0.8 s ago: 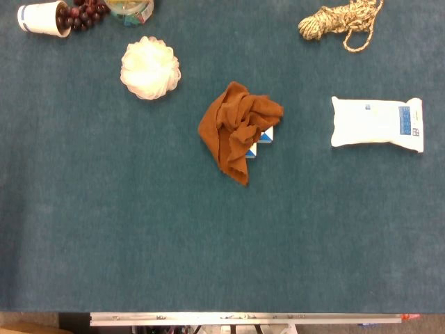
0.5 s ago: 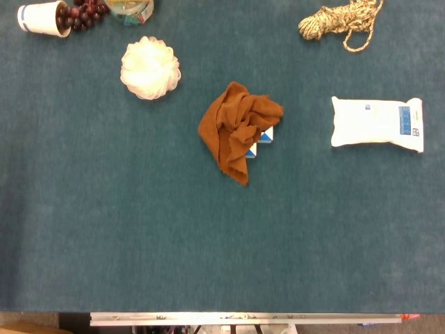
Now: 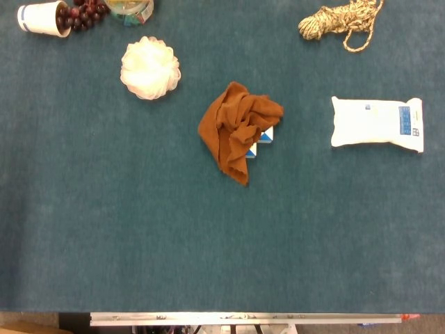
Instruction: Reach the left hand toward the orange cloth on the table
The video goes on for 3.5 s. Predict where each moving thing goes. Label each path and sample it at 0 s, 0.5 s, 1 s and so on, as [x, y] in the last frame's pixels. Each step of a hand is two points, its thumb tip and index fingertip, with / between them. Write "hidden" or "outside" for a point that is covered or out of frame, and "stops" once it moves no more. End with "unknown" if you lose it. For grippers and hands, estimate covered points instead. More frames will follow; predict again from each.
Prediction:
left robot hand: outside outside outside [3, 163]/[18, 111] [67, 150]/[96, 107] [114, 144]/[155, 107] [129, 149]/[177, 114] [130, 152]/[180, 119]

